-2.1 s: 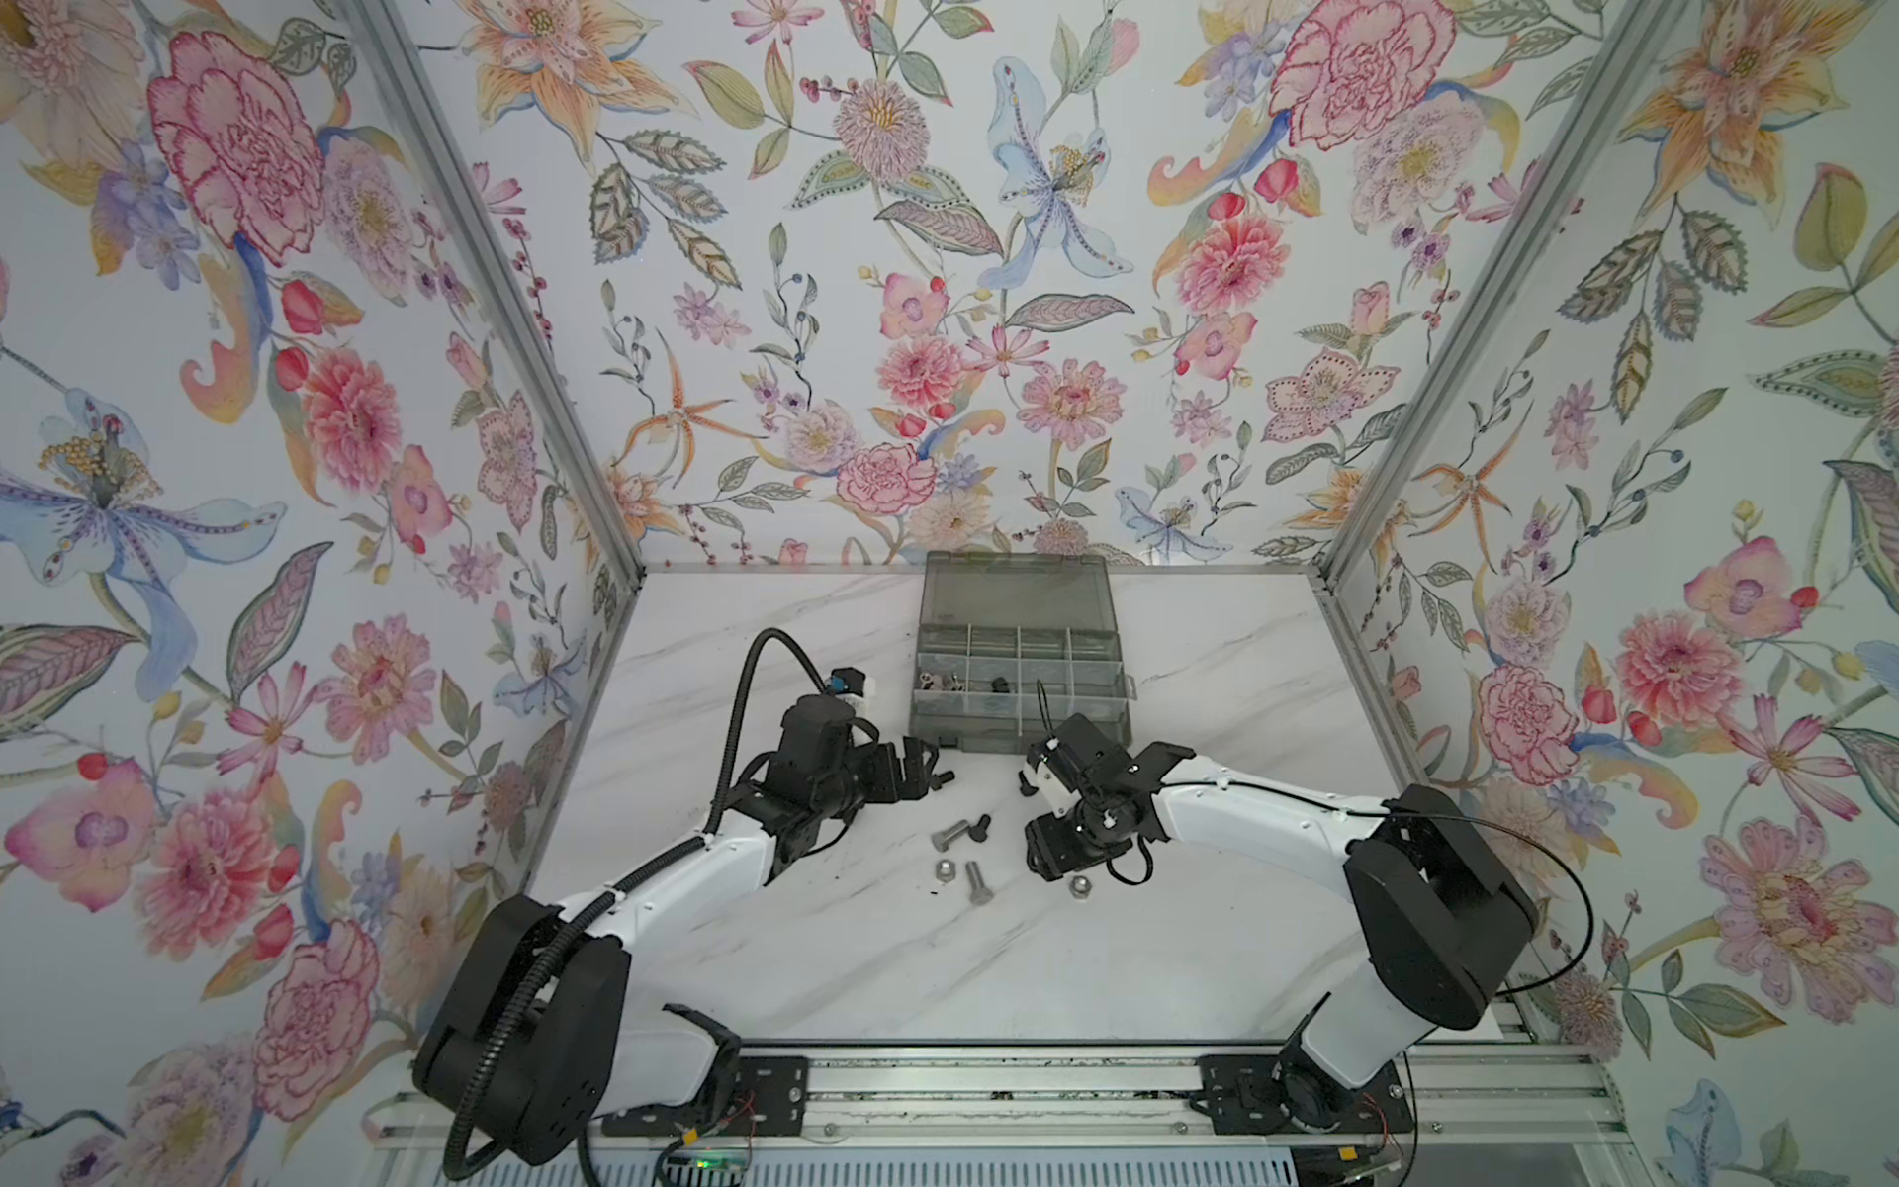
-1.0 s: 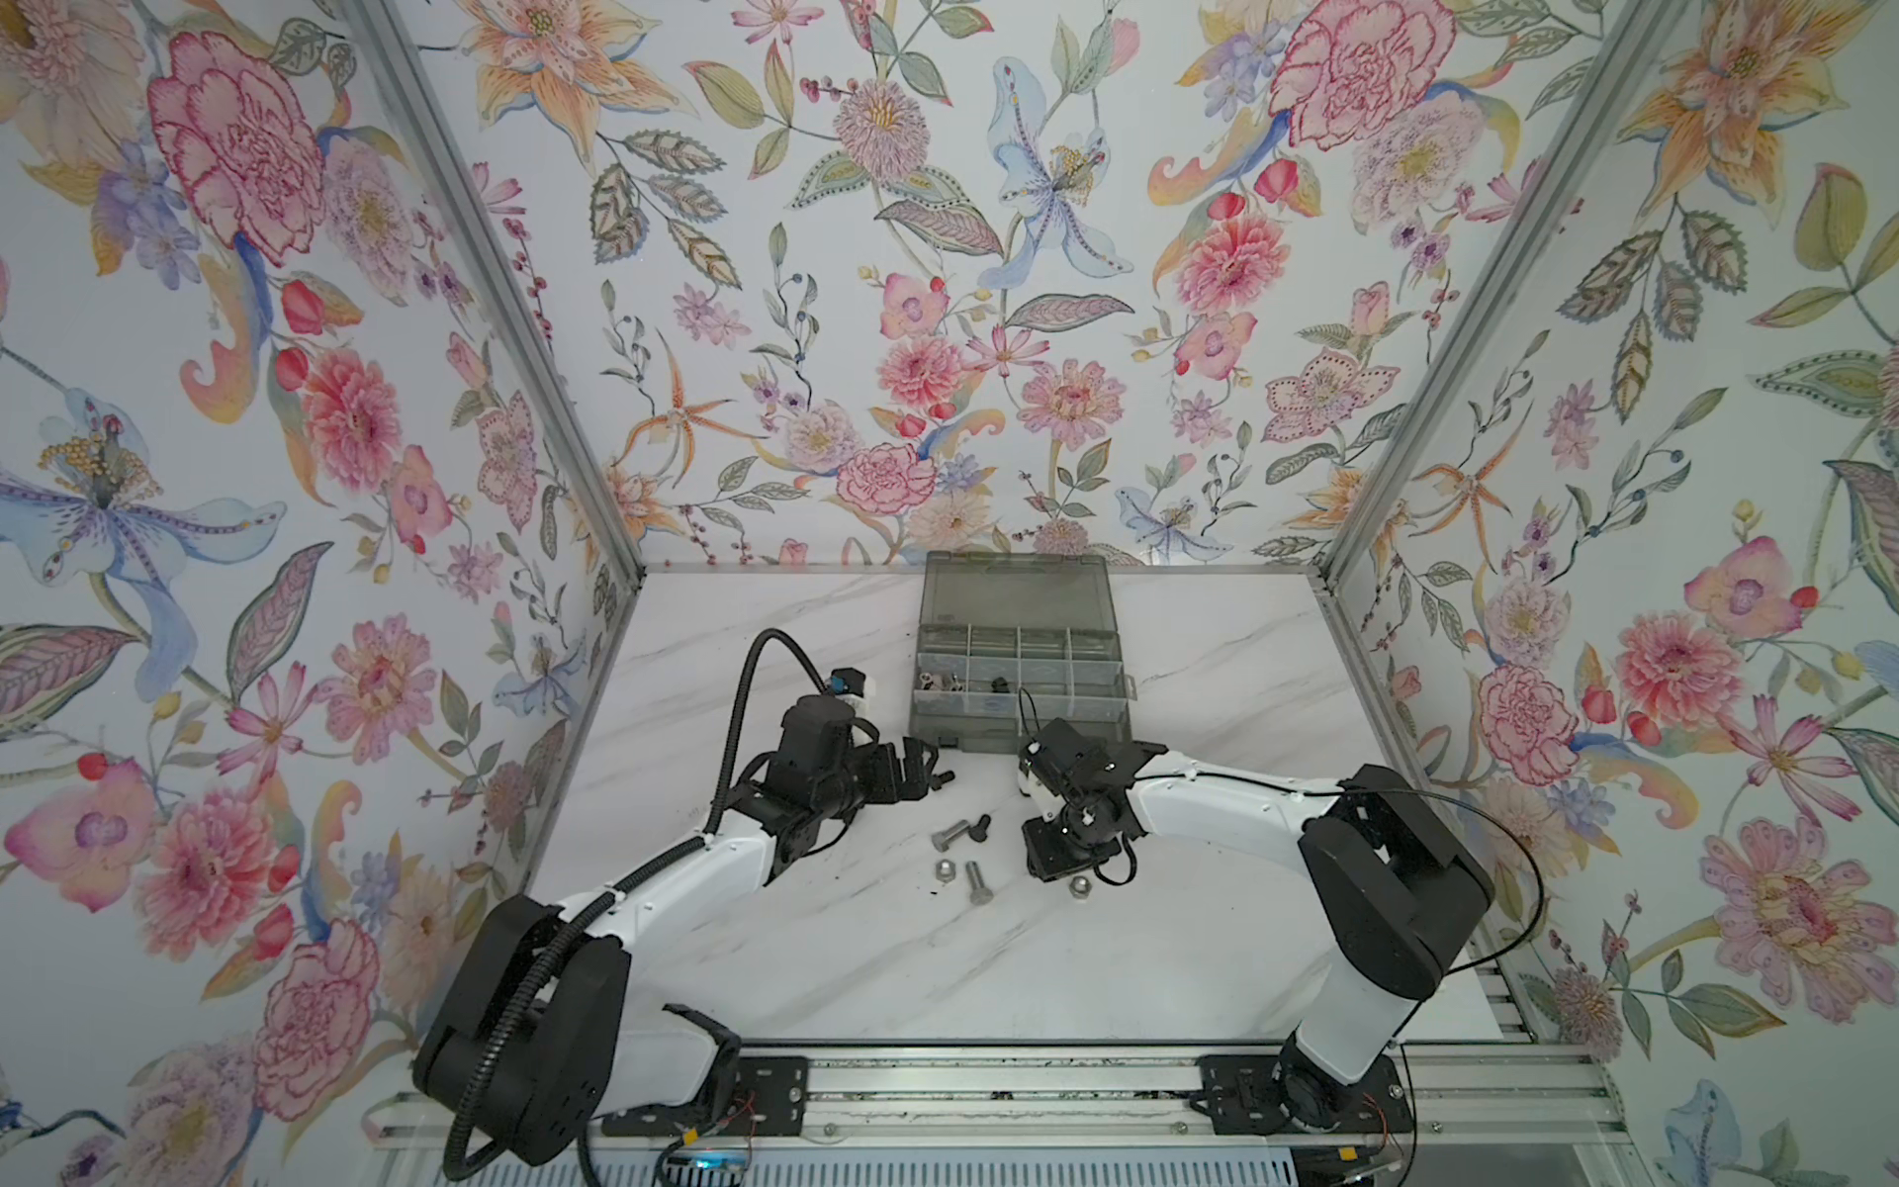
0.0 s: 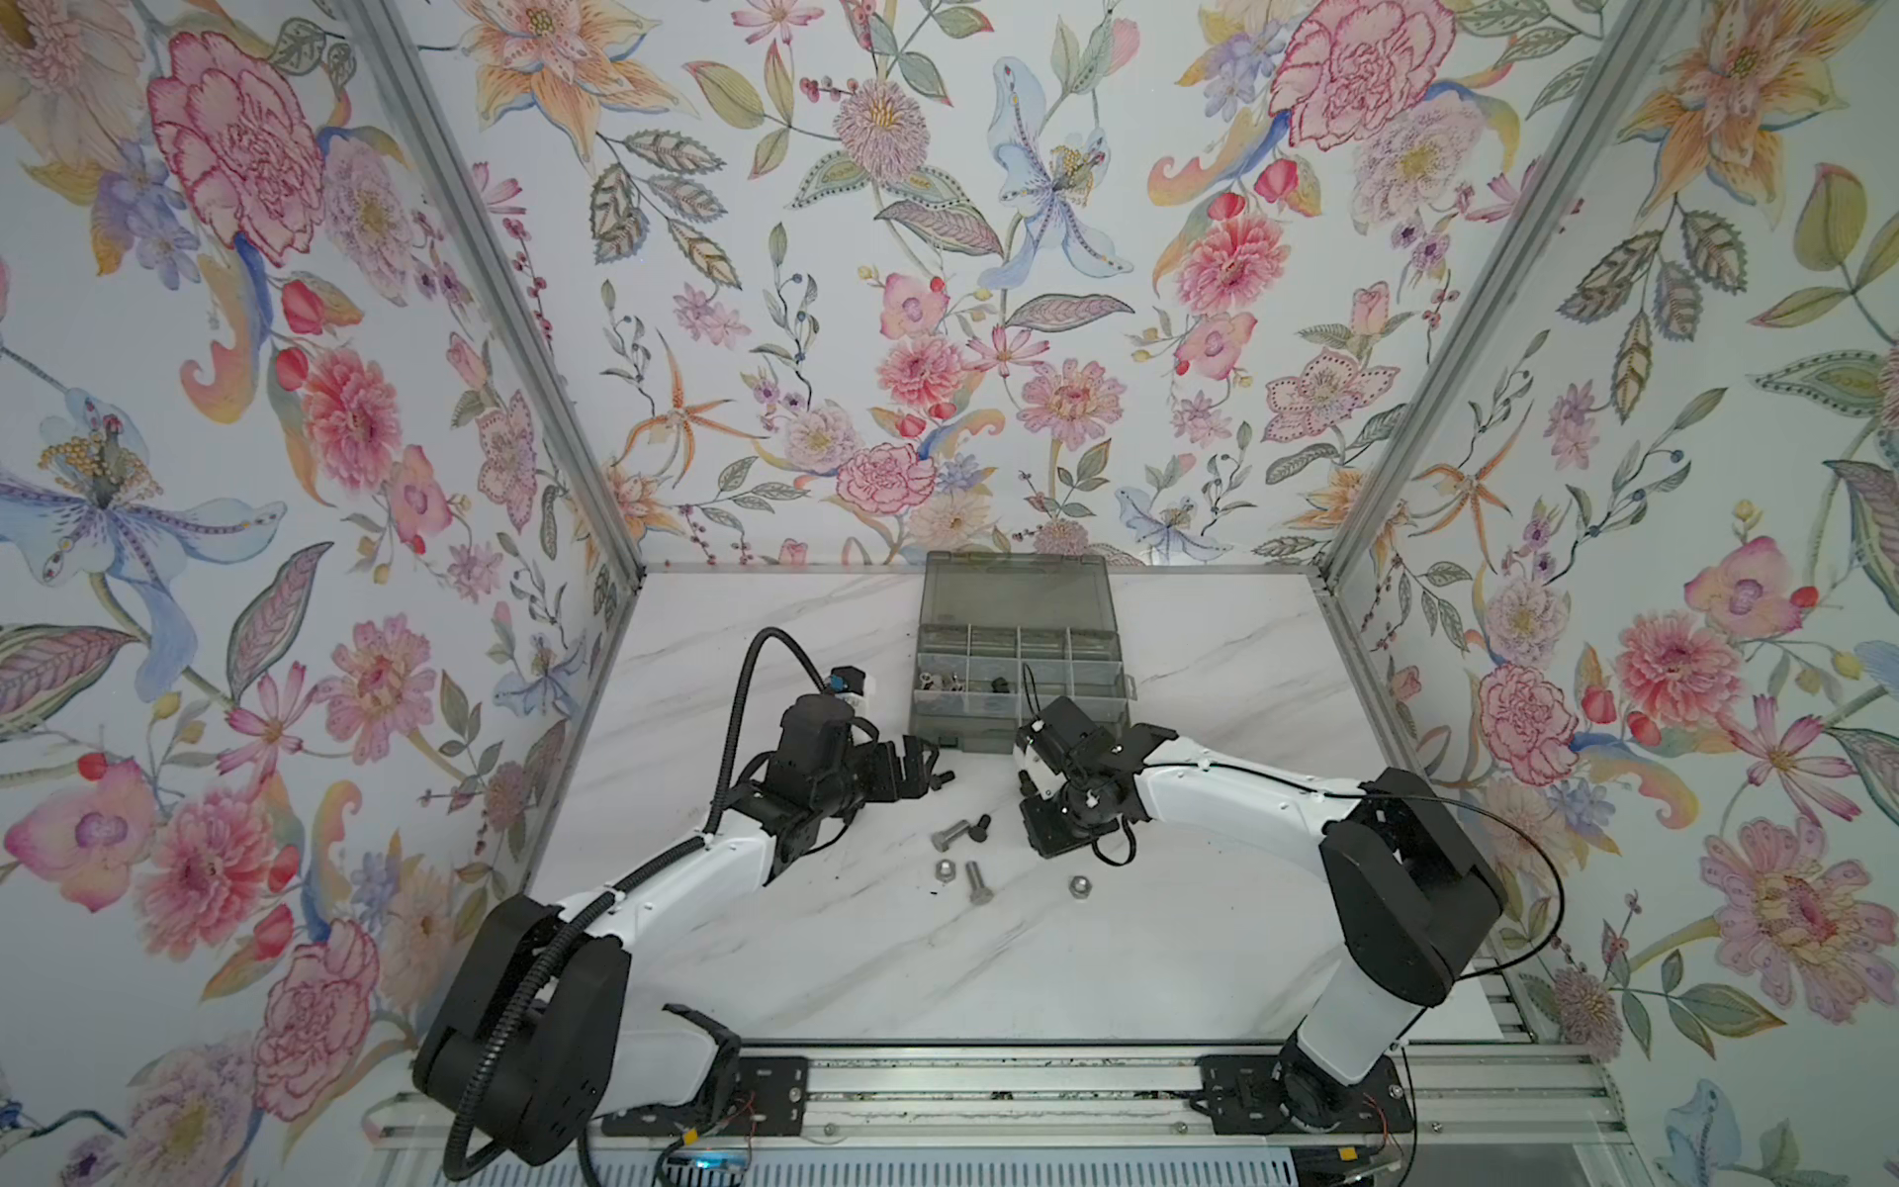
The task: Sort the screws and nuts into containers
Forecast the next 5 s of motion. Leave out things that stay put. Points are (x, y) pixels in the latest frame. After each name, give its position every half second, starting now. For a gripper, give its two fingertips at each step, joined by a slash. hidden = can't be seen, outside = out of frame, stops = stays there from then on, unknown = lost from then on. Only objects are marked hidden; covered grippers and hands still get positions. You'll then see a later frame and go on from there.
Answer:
left gripper: (929, 751)/(929, 789) (929, 751)/(929, 789) (929, 751)/(929, 789) (929, 751)/(929, 789) (927, 757)/(926, 798) (922, 772)/(919, 815) (929, 795)/(926, 839) (944, 819)/(939, 864) (958, 844)/(953, 888) stops
right gripper: (1030, 825)/(1039, 843) (1019, 708)/(1026, 726) (1001, 665)/(1007, 683) (994, 666)/(1003, 690) (1000, 671)/(1014, 702) (1019, 690)/(1038, 724) (1032, 710)/(1052, 746) (1036, 723)/(1057, 760) (1041, 736)/(1061, 775) stops

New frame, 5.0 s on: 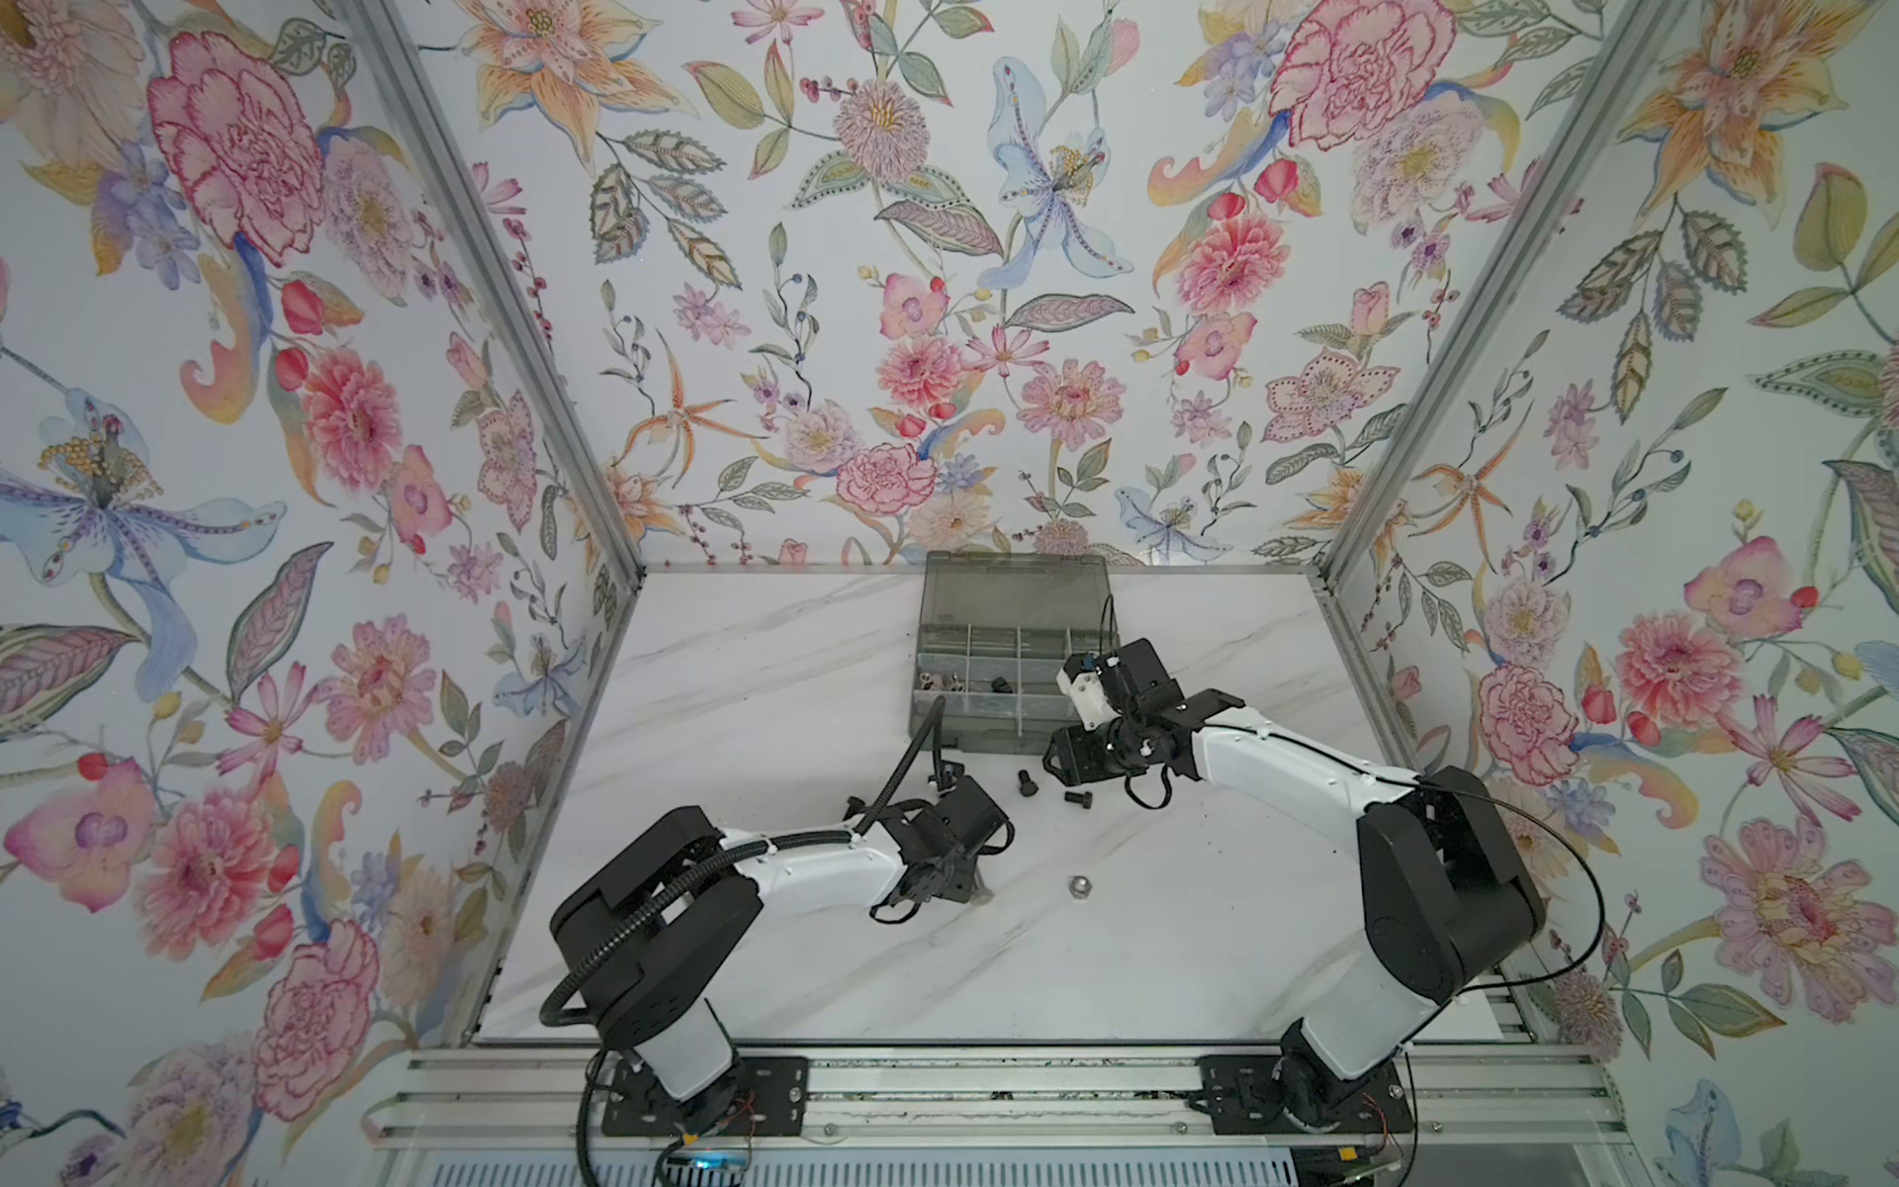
left gripper: (958, 852)/(949, 887) (956, 854)/(947, 882) (953, 859)/(944, 879) (953, 862)/(944, 880) (960, 833)/(951, 852) (976, 769)/(967, 789) (1007, 728)/(1000, 749) (1038, 688)/(1032, 708) (1059, 676)/(1053, 697) stops
right gripper: (1044, 745)/(1065, 783) (1044, 745)/(1065, 783) (1044, 745)/(1065, 783) (1044, 745)/(1065, 783) (1053, 740)/(1073, 779) (1071, 730)/(1089, 769) (1089, 750)/(1106, 790) (1106, 770)/(1124, 812) stops

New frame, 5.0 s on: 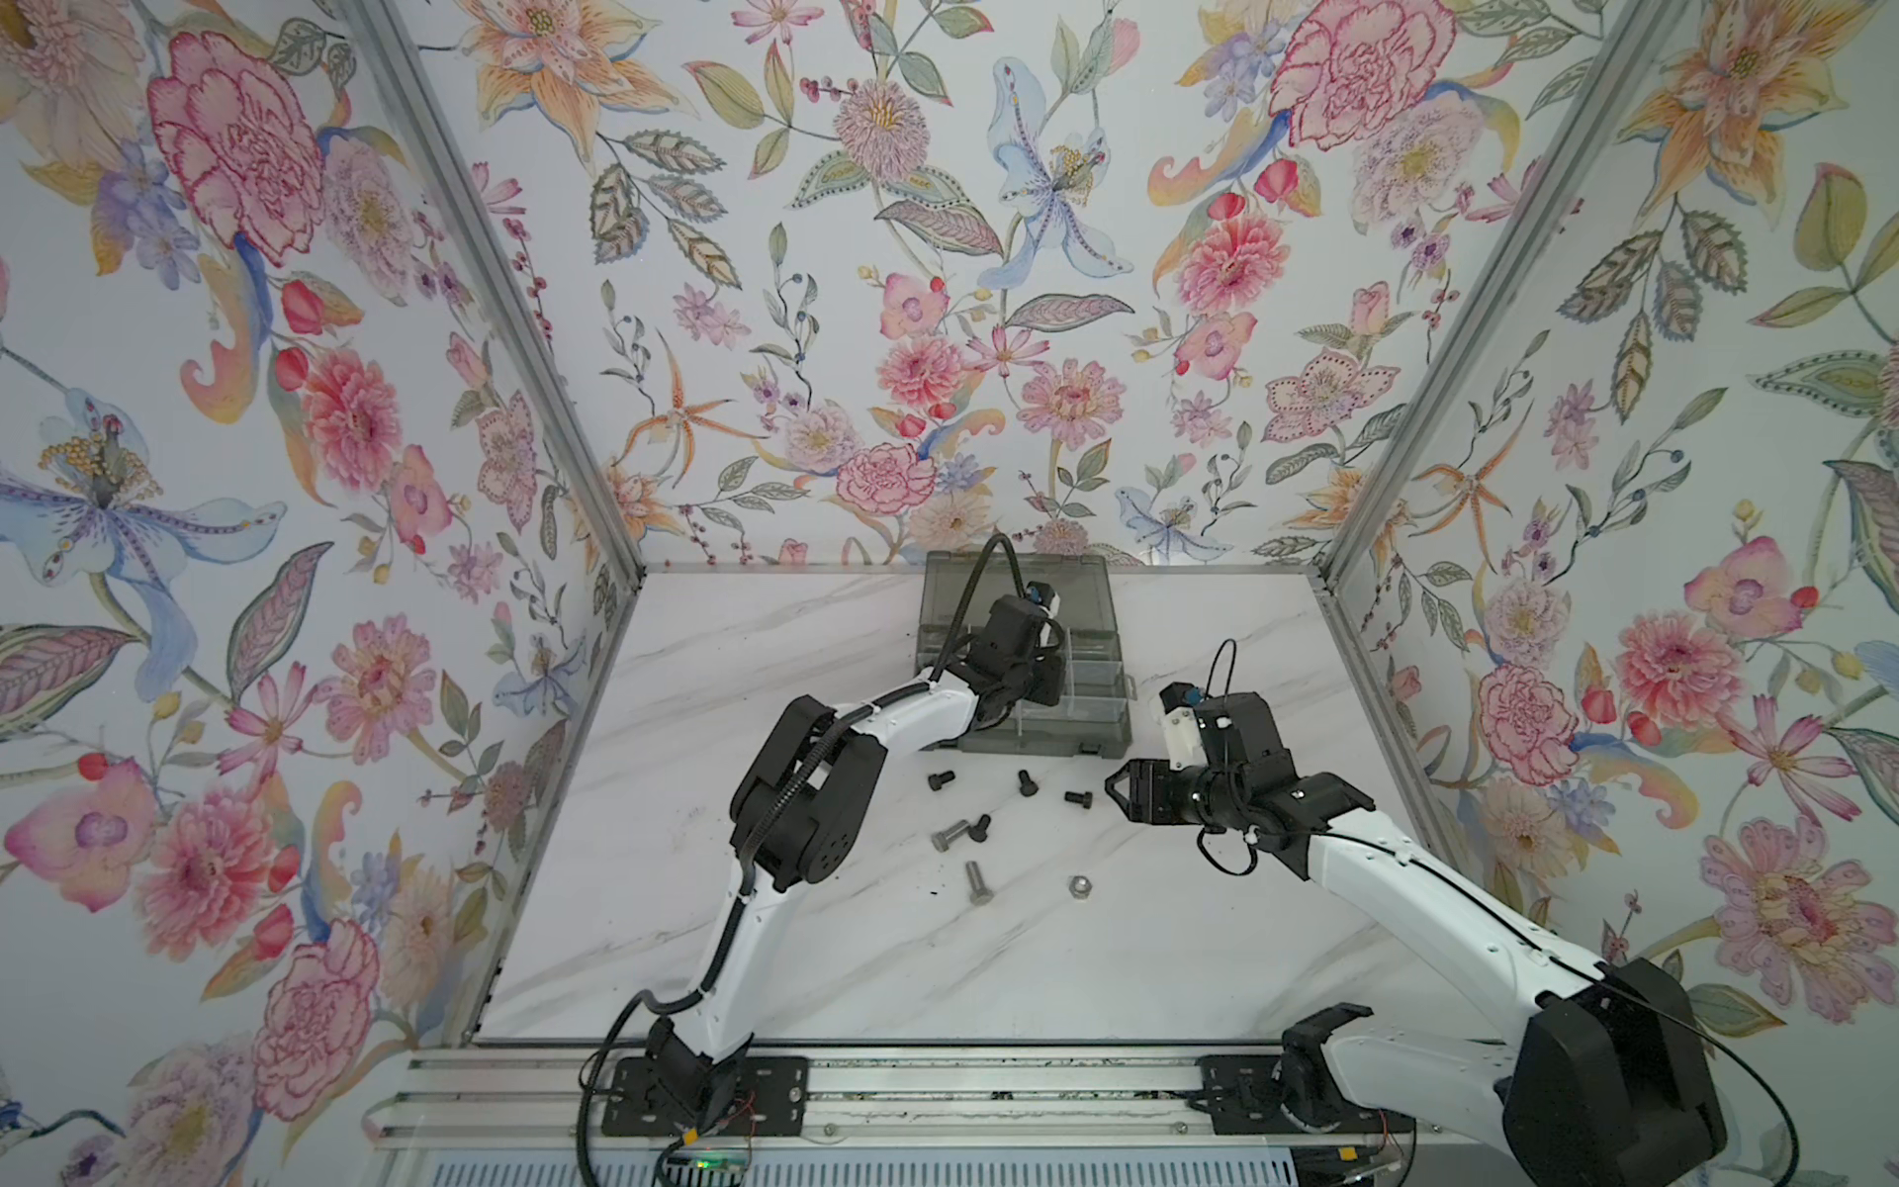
left gripper: (1059, 671)/(1053, 691) (1059, 656)/(1049, 696) (1057, 647)/(1045, 692) (998, 713)/(992, 758) (966, 724)/(960, 771) stops
right gripper: (1107, 777)/(1128, 819) (1107, 782)/(1128, 823) (1110, 794)/(1130, 833) (1085, 829)/(1097, 867) (1069, 853)/(1078, 892) (1071, 859)/(1077, 898) (1071, 867)/(1077, 898) (1071, 875)/(1077, 896) (1070, 873)/(1076, 893) (1065, 864)/(1072, 885) (1068, 761)/(1074, 782)

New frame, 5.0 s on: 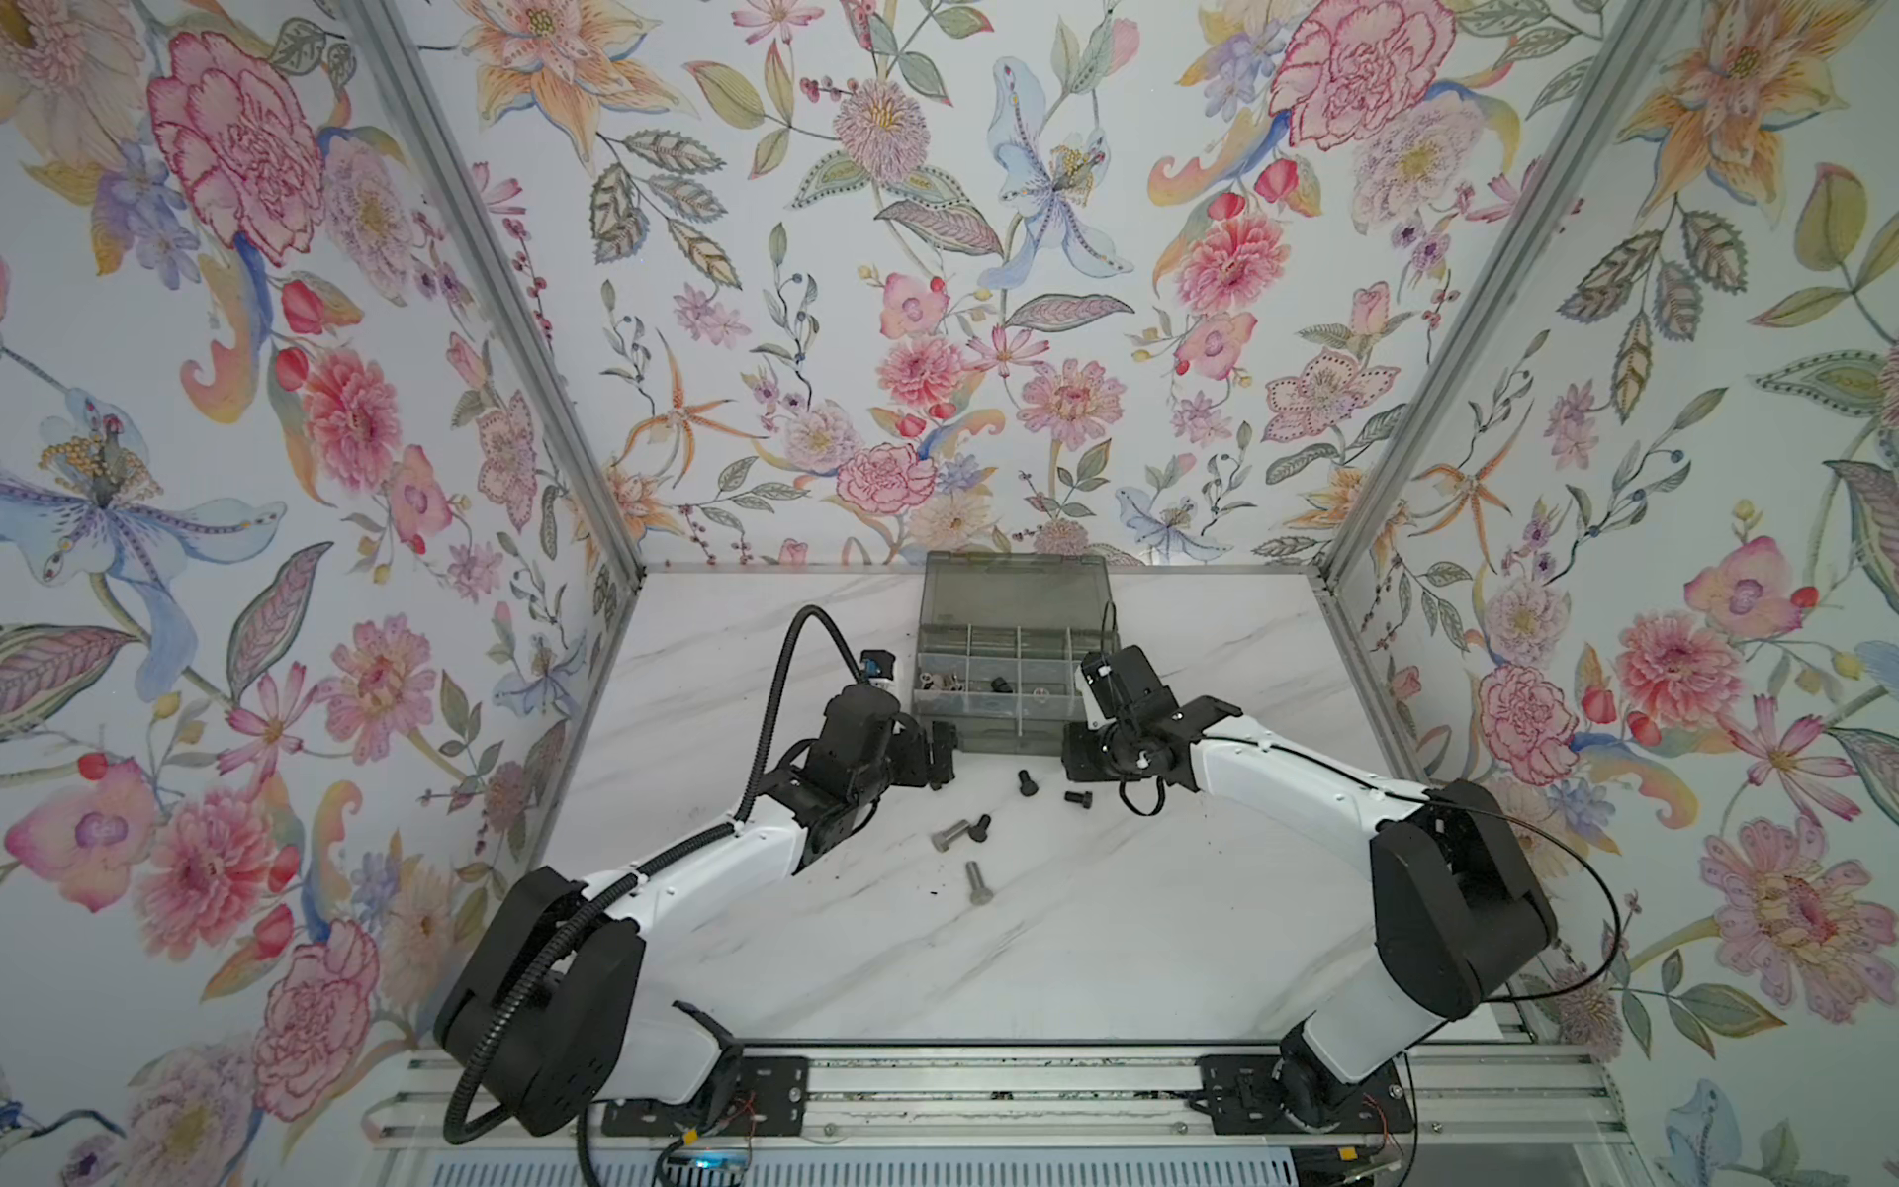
left gripper: (953, 730)/(949, 777) (950, 735)/(947, 781) (945, 743)/(942, 786) (943, 745)/(940, 787) (941, 747)/(939, 788) (939, 749)/(937, 791) (935, 752)/(932, 794) (926, 755)/(924, 799) (918, 756)/(919, 800) stops
right gripper: (1068, 754)/(1074, 775) (1059, 669)/(1065, 687) (1043, 656)/(1049, 674) (1041, 659)/(1048, 680) (1039, 653)/(1049, 680) (1041, 661)/(1055, 691) (1051, 695)/(1069, 730) (1065, 737)/(1083, 775) (1074, 757)/(1092, 793) stops

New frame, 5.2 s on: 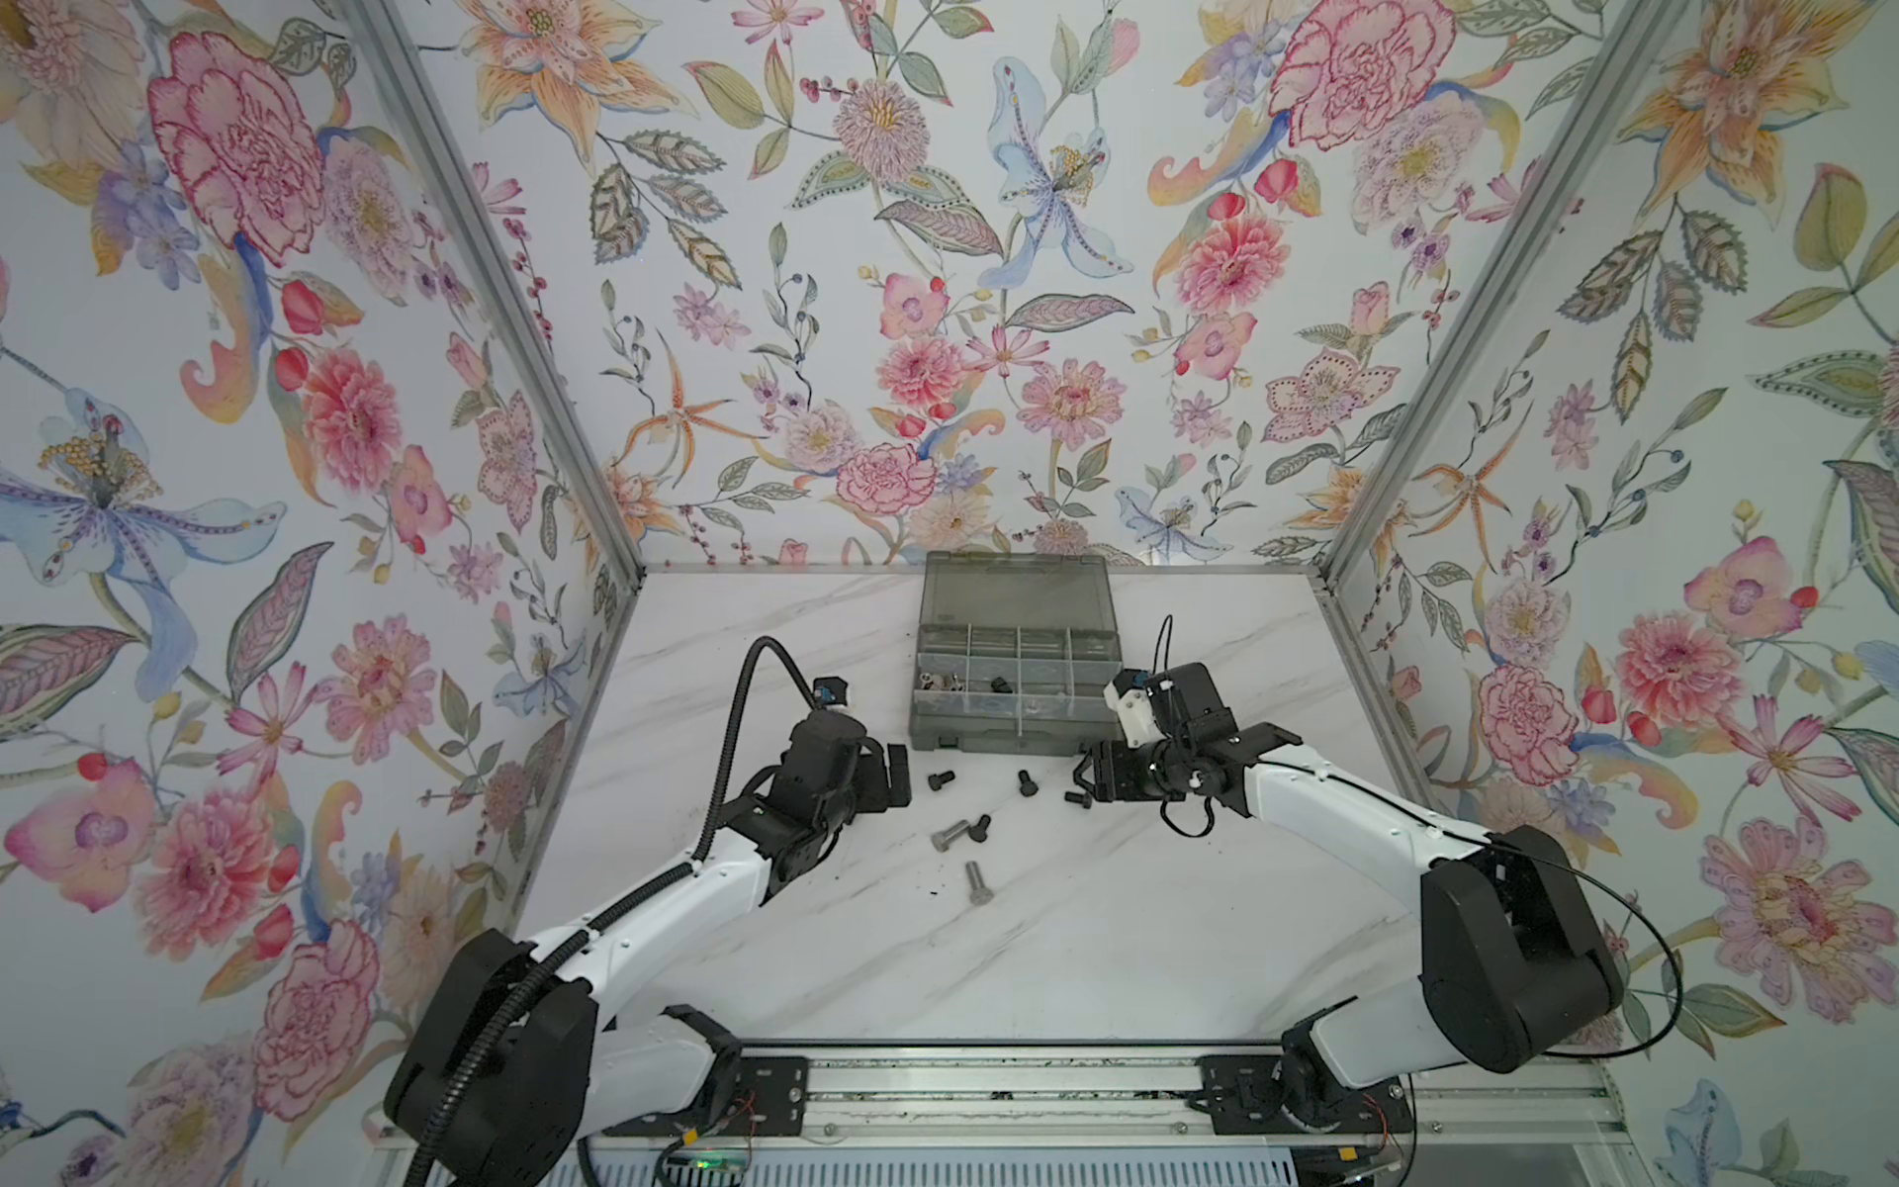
left gripper: (908, 754)/(908, 798) (901, 758)/(904, 802) (889, 767)/(892, 811) (881, 778)/(882, 813) (873, 789)/(872, 816) (866, 798)/(863, 818) (875, 794)/(872, 812) (909, 714)/(906, 732) (939, 694)/(936, 711) (946, 705)/(943, 723) (958, 690)/(952, 724)

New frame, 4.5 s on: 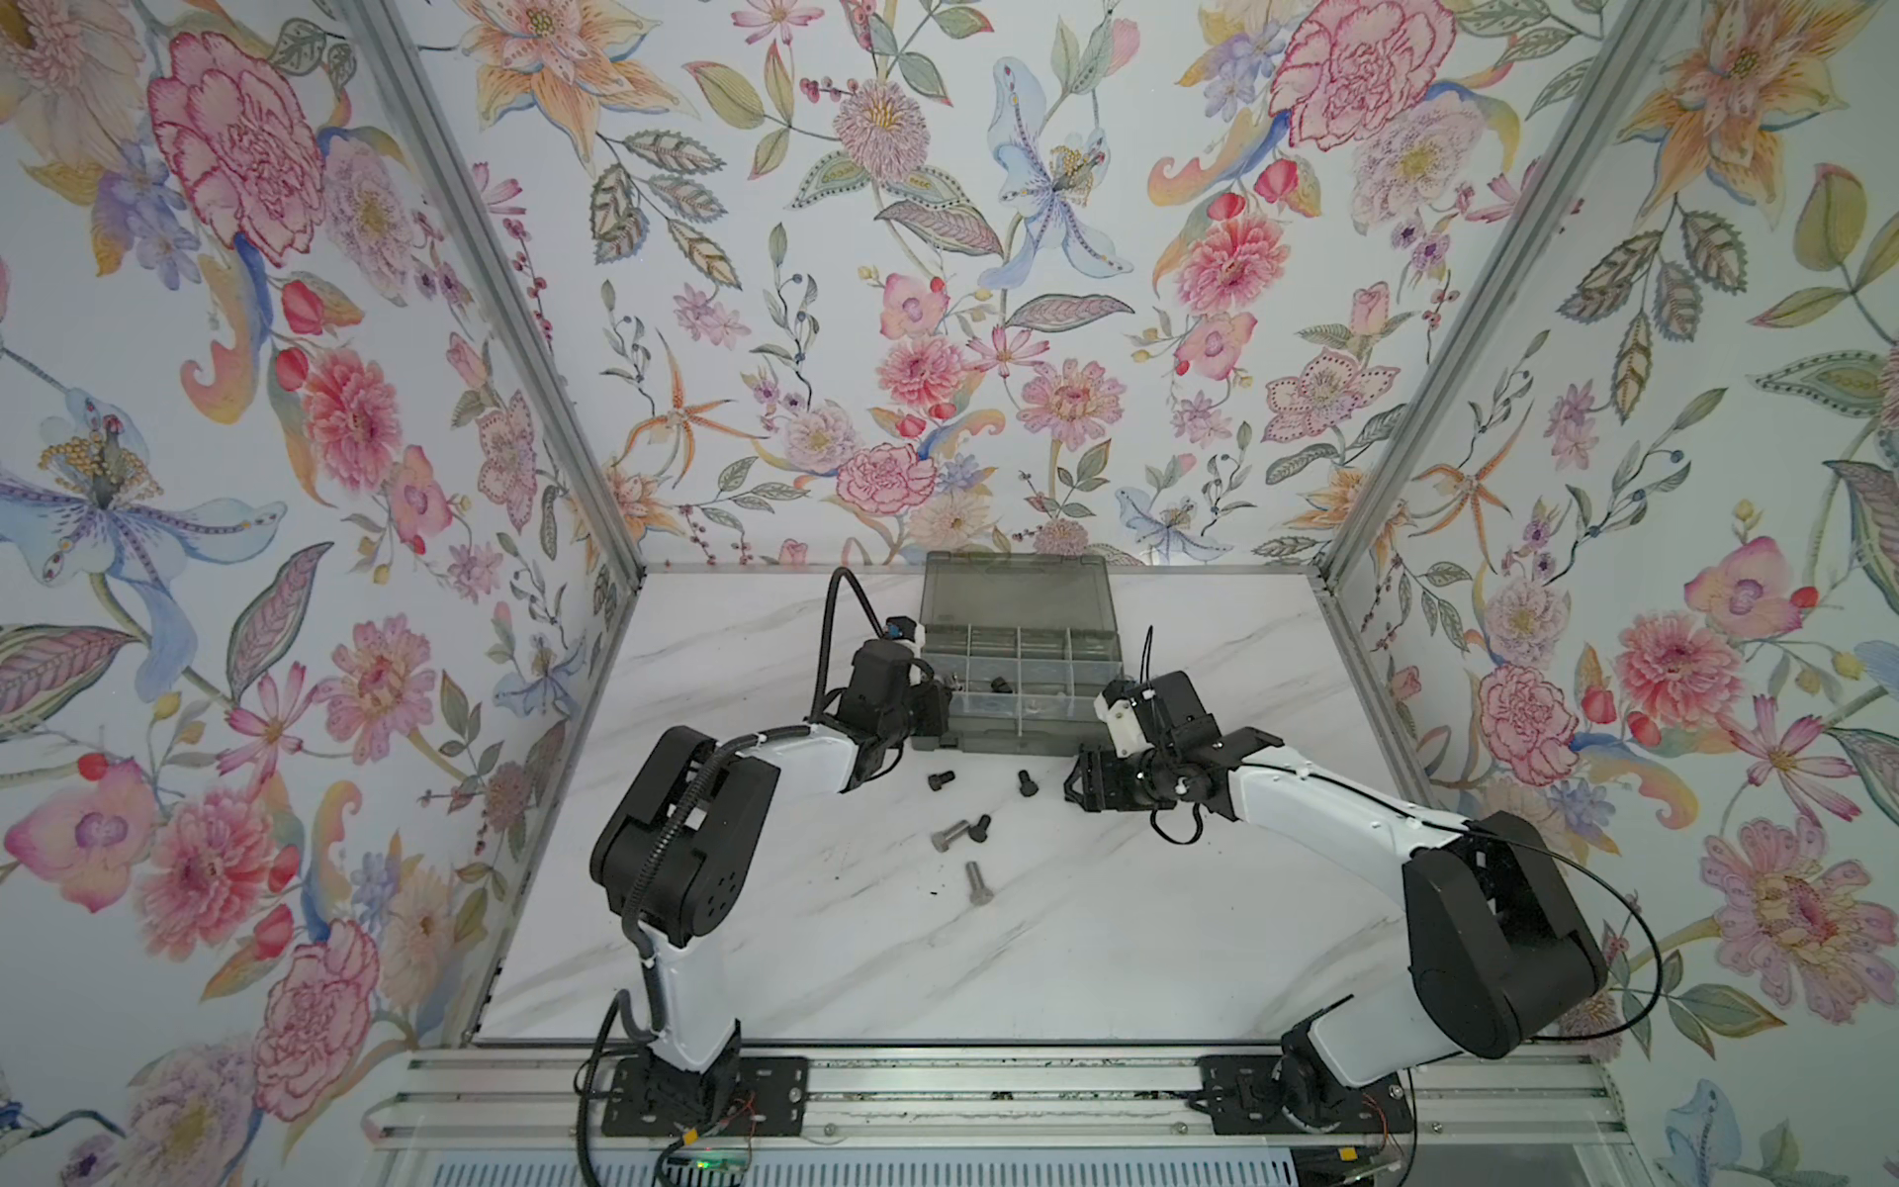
black screw: (941, 780) (941, 780) (941, 780) (941, 780) (941, 780) hidden hidden (953, 780) (964, 728) hidden hidden
left gripper: (946, 706)/(944, 724) (958, 688)/(953, 724) (955, 721)/(948, 757) (952, 754)/(944, 790) (949, 780)/(940, 815) (946, 779)/(939, 807) (944, 777)/(938, 798) (953, 780)/(947, 801) (965, 733)/(959, 754) (963, 718)/(957, 739) (958, 715)/(953, 736)

